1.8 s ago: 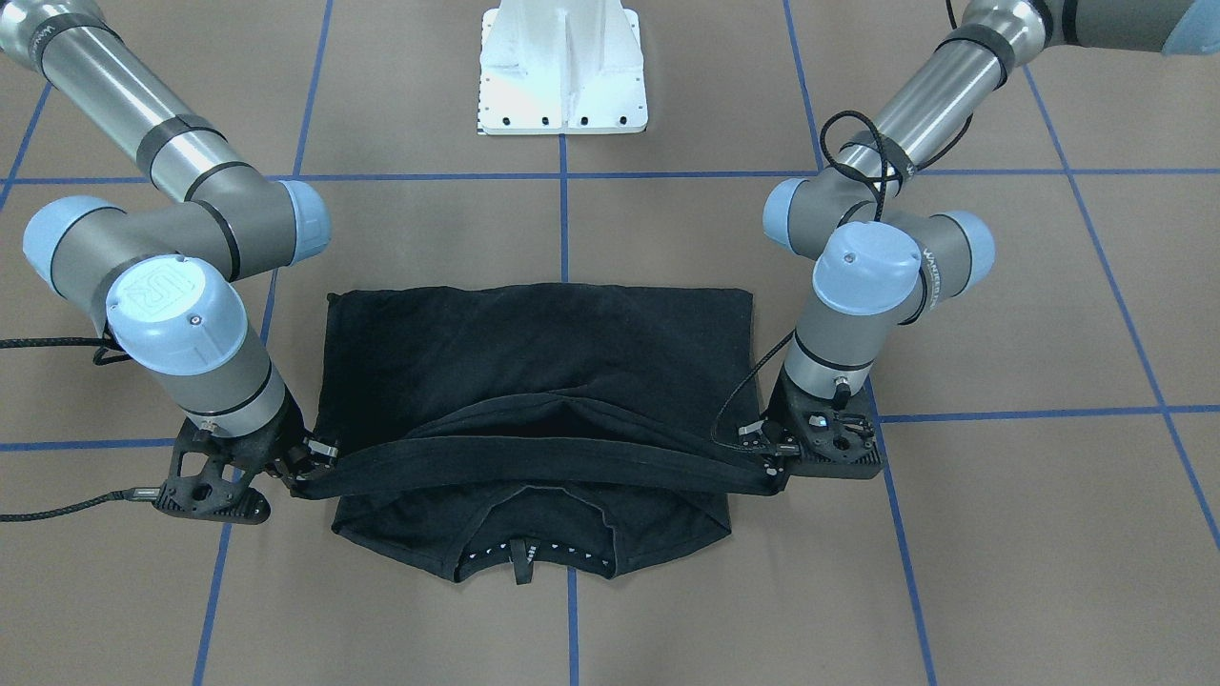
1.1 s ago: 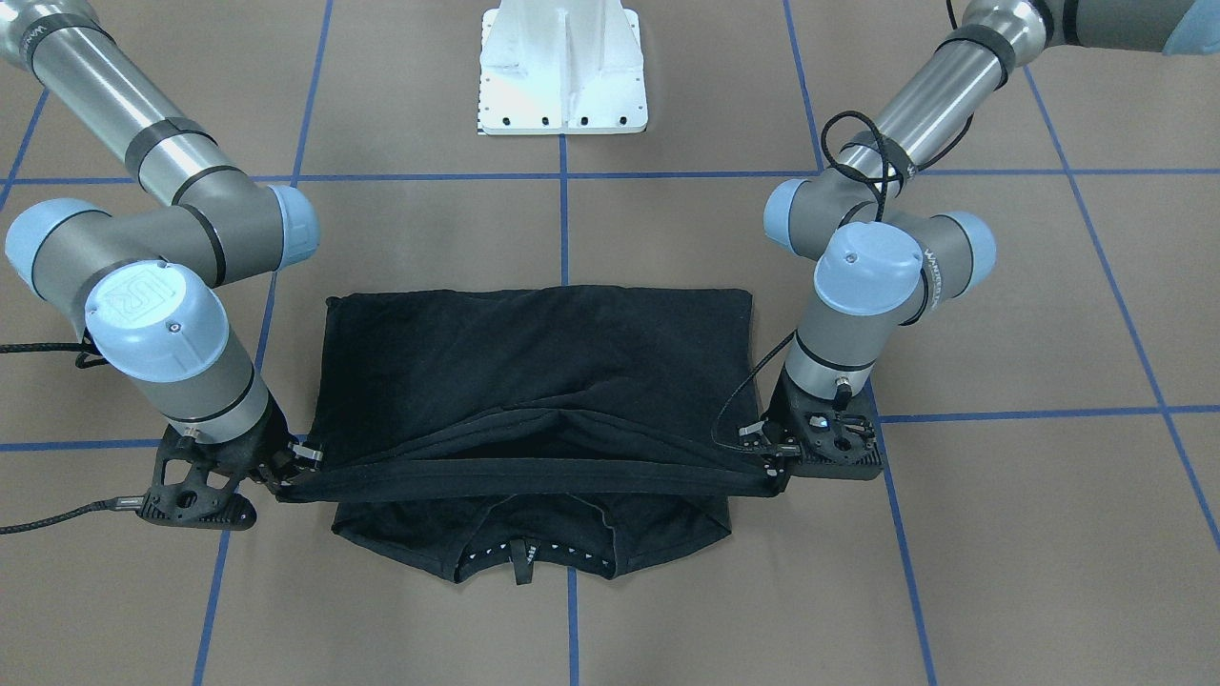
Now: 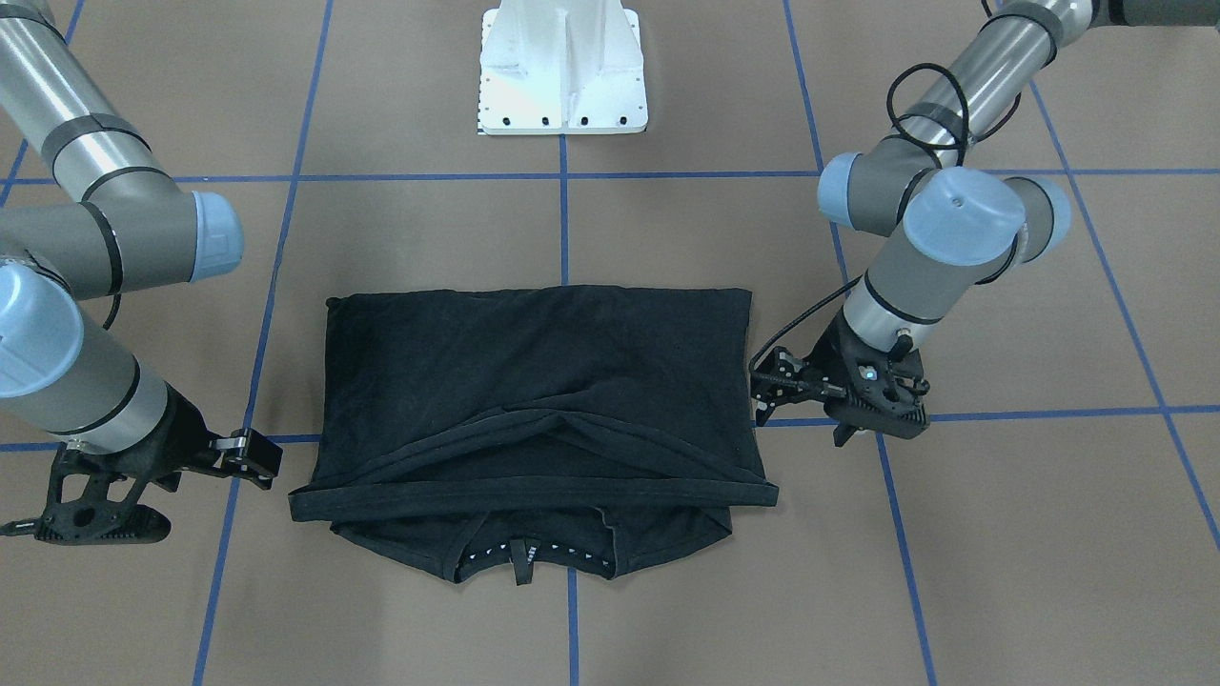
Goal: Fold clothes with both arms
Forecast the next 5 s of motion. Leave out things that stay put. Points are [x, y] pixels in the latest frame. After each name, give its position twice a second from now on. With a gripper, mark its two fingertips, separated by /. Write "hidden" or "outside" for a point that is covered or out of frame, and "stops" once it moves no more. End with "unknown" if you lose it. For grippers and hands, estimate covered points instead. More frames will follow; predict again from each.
black t-shirt: [538, 417] [538, 417] [538, 417] [538, 417] [538, 417] [552, 423] [605, 443] [643, 464] [655, 479] [668, 495] [673, 501]
robot's left gripper: [832, 441]/[760, 421] [808, 337]/[748, 312] [770, 300]/[718, 276] [752, 303]/[718, 288] [737, 299]/[728, 295] [749, 306]/[748, 306] [853, 395]/[852, 394] [913, 541]/[911, 540] [922, 615]/[920, 614] [961, 629]/[919, 611] [999, 583]/[917, 546]
robot's right gripper: [267, 480]/[182, 482] [257, 452]/[172, 458] [258, 450]/[172, 457] [260, 448]/[174, 455] [261, 448]/[175, 455] [262, 448]/[176, 455] [264, 449]/[178, 455] [266, 449]/[180, 456] [267, 449]/[181, 456] [291, 445]/[208, 450] [388, 431]/[311, 425]

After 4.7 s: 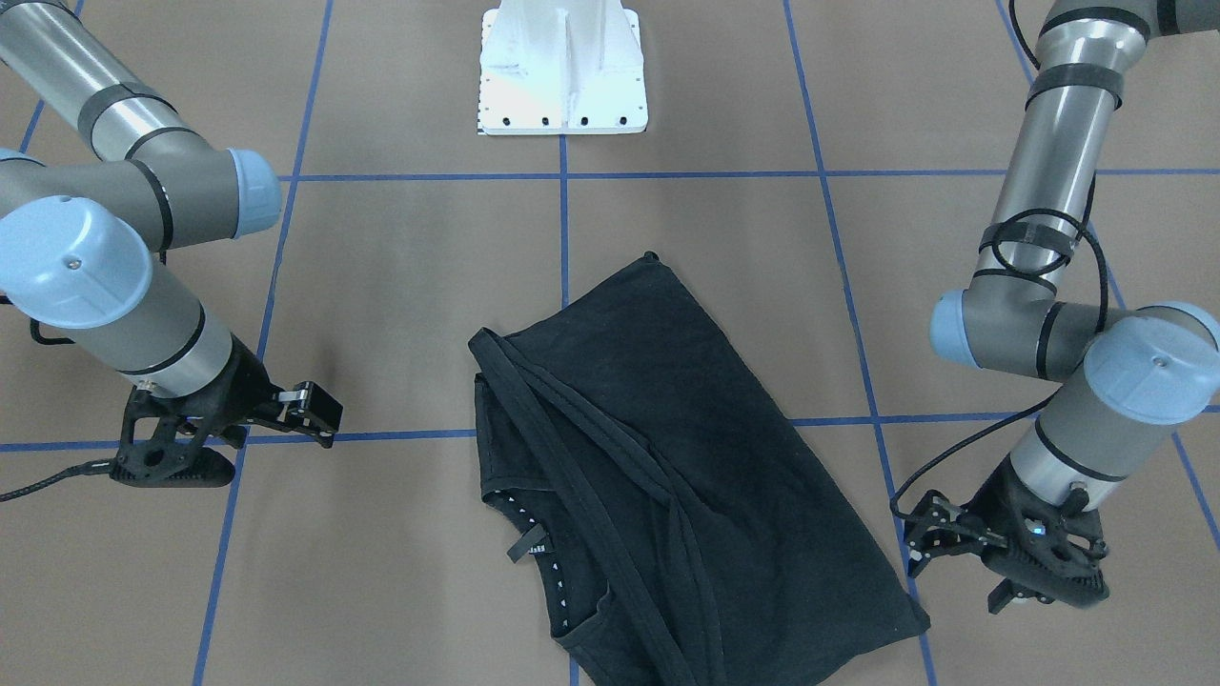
black t-shirt: [673, 501] [673, 501] [673, 501] [673, 501] [673, 501] [673, 501] [673, 501] [673, 501] [660, 481] [635, 444] [612, 408]
robot's left gripper: [983, 609]/[913, 578] [1002, 570]/[922, 534] [1007, 548]/[930, 515] stops
robot's right gripper: [325, 440]/[244, 441] [435, 431]/[361, 421] [510, 434]/[446, 418] [533, 411]/[473, 396] [520, 405]/[459, 391] [513, 403]/[455, 389] [507, 399]/[473, 391] [503, 394]/[483, 390] [498, 380]/[496, 379] [504, 290]/[501, 290] [504, 238]/[502, 238]

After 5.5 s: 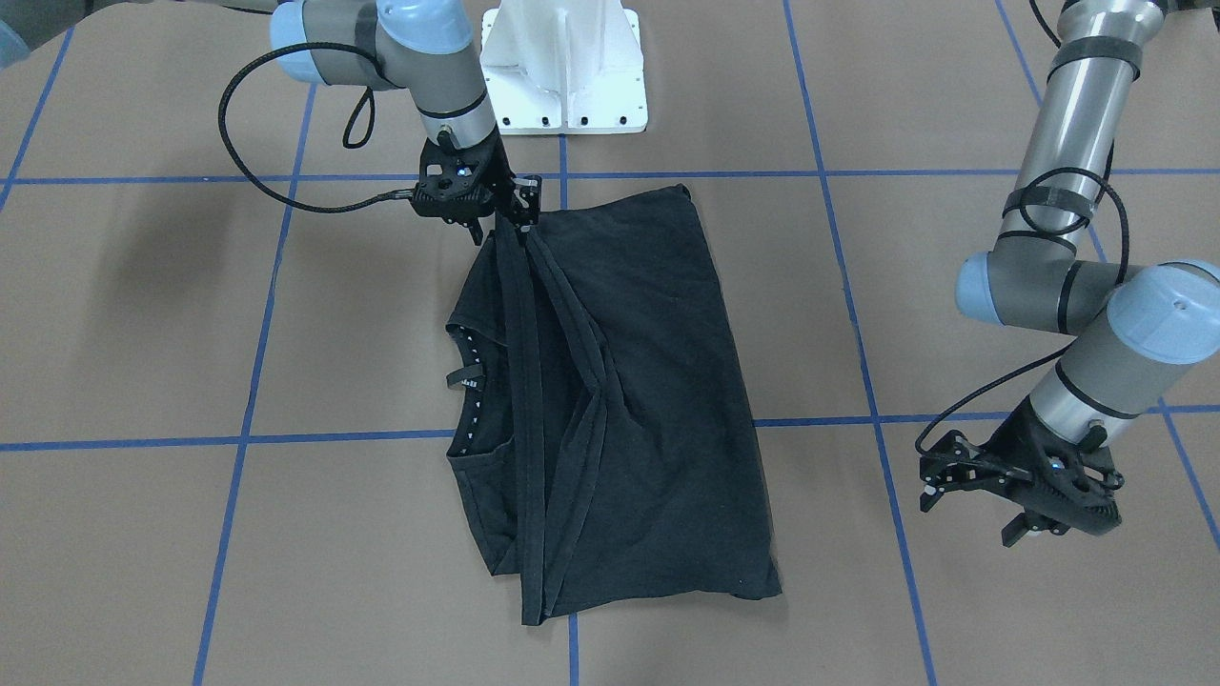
robot's right gripper: [522, 242]/[481, 242] [551, 235]/[487, 246] [567, 251]/[512, 264] [554, 260]/[509, 272] [545, 268]/[506, 280] [511, 274]/[481, 284] [499, 250]/[467, 261] [552, 226]/[519, 237] [545, 216]/[522, 222] [538, 218]/[517, 225] [530, 216]/[513, 221]

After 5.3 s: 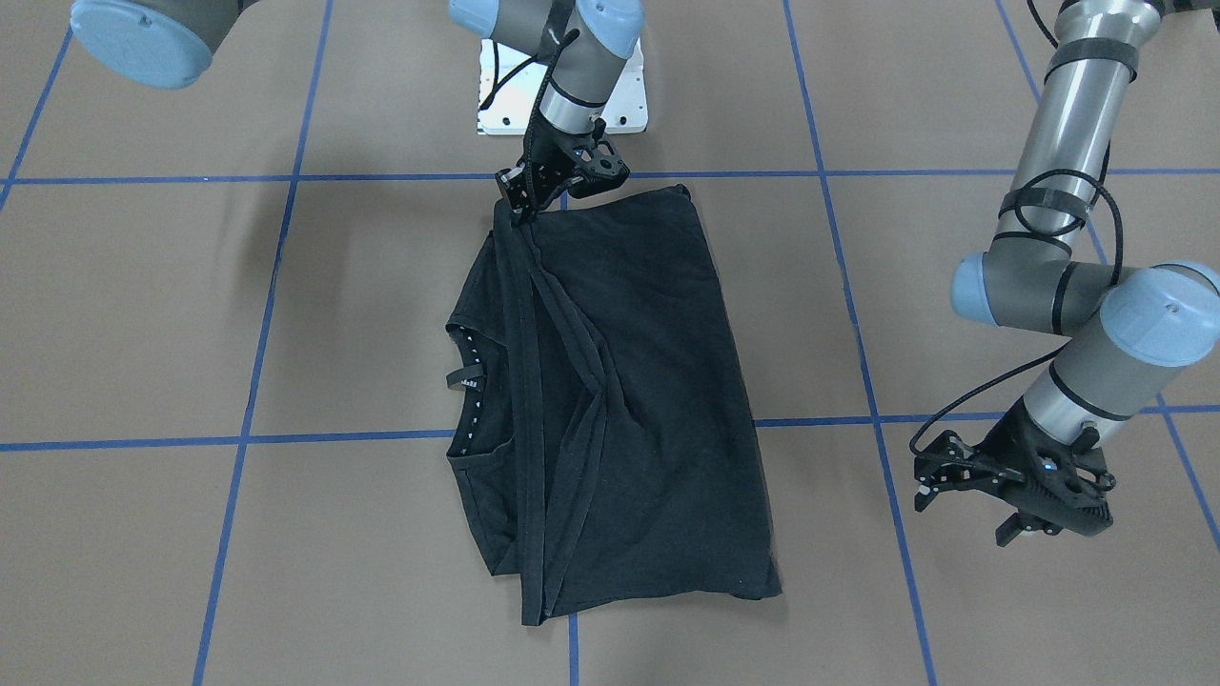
black t-shirt: [612, 408] [612, 408] [612, 408] [612, 408] [612, 408] [612, 408] [612, 408] [612, 408] [612, 408] [600, 397] [587, 386]
robot's right gripper: [526, 219]/[514, 223] [522, 225]/[516, 227] [515, 225]/[515, 225] [461, 205]/[461, 205] [497, 207]/[496, 207] [542, 203]/[510, 210] [541, 210]/[505, 219] [525, 220]/[509, 225] [512, 218]/[510, 218] [499, 214]/[498, 214] [447, 178]/[443, 179]

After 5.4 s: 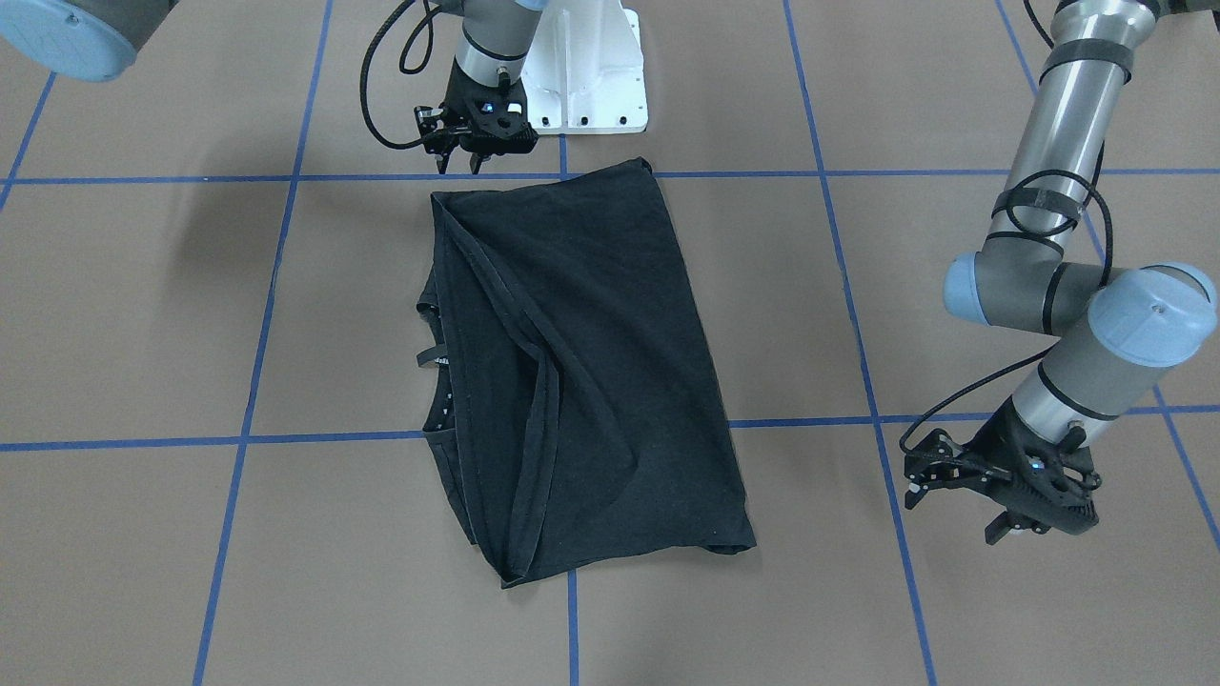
robot's left gripper: [983, 538]/[909, 505] [942, 519]/[871, 491] [858, 418]/[799, 397] [763, 280]/[713, 262] [703, 190]/[663, 182] [678, 178]/[646, 179] [659, 171]/[626, 172] [648, 170]/[624, 171] [645, 174]/[628, 174] stops
robot's right gripper: [471, 172]/[442, 171] [503, 195]/[437, 195] [503, 221]/[437, 217] [458, 215]/[398, 207] [438, 214]/[384, 208] stops

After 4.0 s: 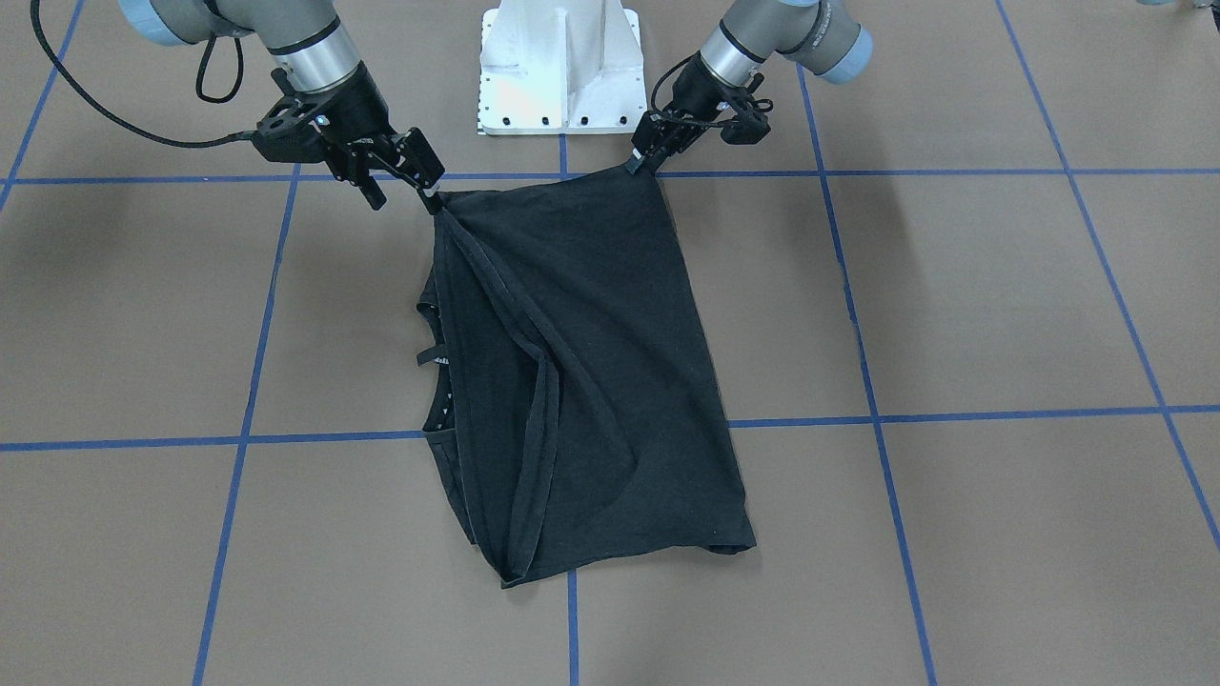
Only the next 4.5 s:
black t-shirt: [578, 377] [578, 377] [579, 375] [585, 370] [590, 364] stops
robot's left gripper: [645, 174]/[628, 174] [646, 175]/[628, 175] [640, 174]/[635, 174] [662, 159]/[662, 159] [667, 154]/[666, 154] [667, 154]/[666, 153] [667, 153]/[666, 153] [667, 153]/[666, 153] [666, 153]/[666, 152] [663, 143]/[663, 143]
robot's right gripper: [436, 213]/[384, 208] [438, 212]/[385, 208] [438, 212]/[385, 208] [454, 202]/[402, 197] [487, 221]/[438, 213] [500, 230]/[452, 221] [501, 231]/[455, 222] [502, 230]/[472, 225] [490, 229]/[488, 228] [492, 208]/[490, 208]

